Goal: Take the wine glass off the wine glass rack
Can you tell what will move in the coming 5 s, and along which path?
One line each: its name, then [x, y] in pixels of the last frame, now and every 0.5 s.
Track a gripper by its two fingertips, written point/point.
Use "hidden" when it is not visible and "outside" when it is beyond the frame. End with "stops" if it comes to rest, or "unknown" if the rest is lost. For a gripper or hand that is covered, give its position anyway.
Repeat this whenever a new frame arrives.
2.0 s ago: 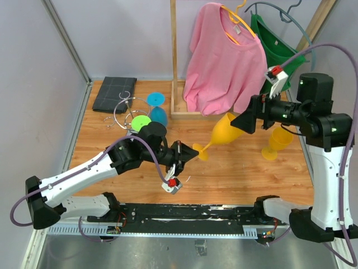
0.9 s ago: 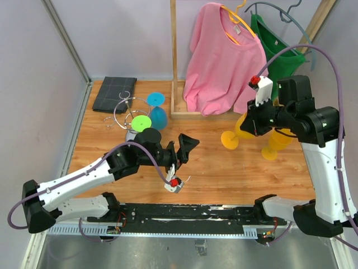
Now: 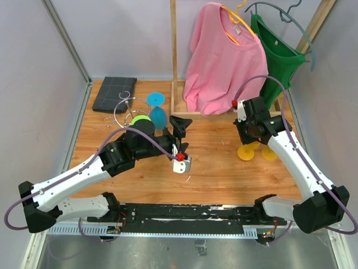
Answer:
robot's left gripper: [192, 121]/[189, 143] [191, 119]/[190, 142] [191, 118]/[190, 142] [185, 95]/[194, 121] [127, 44]/[151, 56] [101, 63]/[121, 60] [99, 72]/[116, 67] [101, 73]/[117, 68] stops
robot's right gripper: [243, 140]/[243, 140] [245, 145]/[245, 144] [239, 147]/[255, 142] [246, 130]/[268, 124] [232, 107]/[252, 104] [176, 110]/[191, 108] [154, 114]/[164, 116] [151, 120]/[157, 123] [147, 121]/[151, 123] [147, 123]/[151, 126] [147, 124]/[150, 125]

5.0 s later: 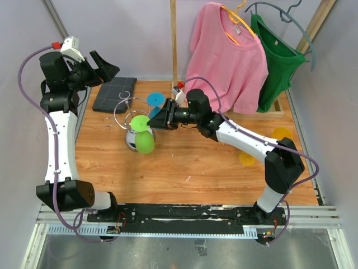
green wine glass: [143, 134] [143, 134] [143, 134] [143, 135] [146, 136] [159, 139] [183, 119] [202, 83] [211, 60] [212, 59] [214, 60]
robot's left gripper: [102, 72]/[118, 68] [103, 73]/[118, 69] [104, 74]/[119, 70] [104, 74]/[119, 70] [104, 74]/[119, 70] [104, 75]/[119, 71] [105, 67]/[120, 63] [151, 66]/[156, 63] [176, 69]/[177, 66] [184, 62]/[183, 58] [189, 61]/[187, 59]
robot's right gripper: [147, 124]/[150, 126] [147, 125]/[149, 127] [148, 126]/[148, 126] [148, 128]/[148, 128] [152, 131]/[152, 132] [163, 138]/[164, 138] [199, 125]/[199, 126] [210, 82]/[210, 82] [228, 68]/[228, 68] [231, 72]/[230, 72] [233, 70]/[233, 70]

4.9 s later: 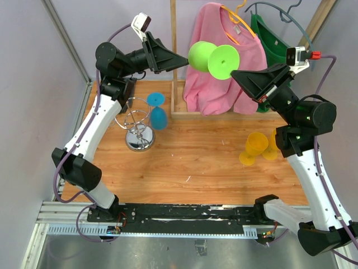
green wine glass: [214, 59] [215, 60] [216, 61] [215, 61] [208, 66] [204, 76] [212, 95] [218, 116] [220, 134] [226, 146] [229, 149]
robot's left gripper: [189, 61]/[187, 59] [192, 60]/[188, 58] [198, 62]/[194, 61] [192, 59]/[192, 59] [192, 59]/[191, 59] [190, 69]/[190, 69] [202, 84]/[202, 84] [217, 118]/[217, 118] [224, 139]/[224, 139] [230, 148]/[230, 148] [232, 154]/[232, 154]
robot's right gripper: [233, 70]/[233, 70] [234, 71]/[234, 71] [235, 75]/[234, 75] [241, 77]/[240, 77] [240, 85]/[237, 85] [233, 108]/[225, 108] [245, 128]/[250, 129] [266, 131]/[280, 138] [271, 134]/[288, 143] [273, 138]/[290, 147] [274, 138]/[291, 147]

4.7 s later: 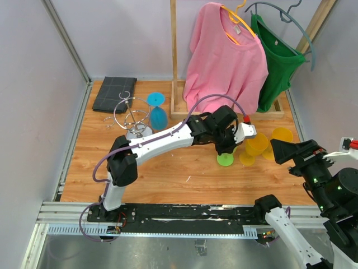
robot's left gripper: [232, 152]/[232, 152] [233, 152]/[233, 152] [233, 149]/[236, 157] [234, 141]/[239, 157] [238, 124]/[244, 141] [163, 74]/[178, 87] [105, 86]/[122, 87] [94, 94]/[112, 94] [94, 95]/[114, 94] stops
robot's right gripper: [273, 138]/[290, 147] [274, 138]/[292, 147] [275, 138]/[292, 147] [275, 138]/[292, 147] [269, 130]/[287, 139] [215, 86]/[230, 93] [179, 83]/[191, 90] [166, 93]/[176, 99] [160, 100]/[169, 106] [160, 100]/[167, 104] [160, 100]/[163, 102]

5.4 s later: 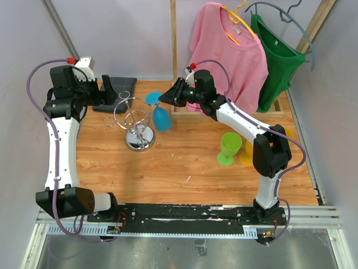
blue wine glass: [159, 112] [157, 112] [155, 111] [156, 110] [156, 106] [159, 106] [164, 102] [185, 94] [206, 91] [210, 93] [200, 74]
robot's left gripper: [97, 95]/[117, 94] [97, 95]/[117, 95] [99, 95]/[118, 95] [99, 95]/[119, 95] [100, 95]/[119, 95] [101, 95]/[120, 95] [101, 95]/[120, 95] [102, 87]/[121, 87] [141, 74]/[158, 78] [158, 69]/[173, 72] [154, 73]/[168, 75]
robot's right gripper: [159, 99]/[161, 100] [159, 100]/[161, 102] [159, 102]/[161, 104] [160, 101]/[161, 103] [160, 101]/[161, 102] [164, 100]/[164, 101] [168, 96]/[169, 96] [188, 89]/[188, 90] [214, 92]/[214, 92] [227, 101]/[227, 101] [219, 74]/[218, 74]

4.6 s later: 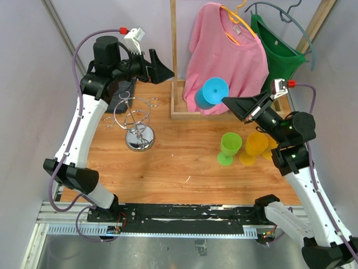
blue wine glass: [211, 93] [195, 67] [176, 58] [174, 54] [171, 54] [167, 55] [165, 56] [161, 58] [156, 59] [155, 58] [170, 67]
robot's left gripper: [160, 70]/[174, 73] [145, 72]/[157, 72] [142, 69]/[149, 65] [138, 68]/[139, 63] [147, 62]/[145, 62] [150, 59]/[148, 58] [149, 57]/[147, 58] [147, 59]/[146, 60] [145, 60]/[144, 60] [143, 60]/[143, 60] [173, 56]/[173, 56]
robot's right gripper: [224, 98]/[224, 98] [215, 69]/[215, 69] [197, 66]/[196, 66] [197, 63]/[197, 63] [196, 62]/[195, 62] [193, 64]/[192, 64] [191, 65]/[190, 65] [189, 67]/[189, 67] [189, 65]/[185, 66] [196, 78]/[185, 83] [218, 83]/[215, 78]

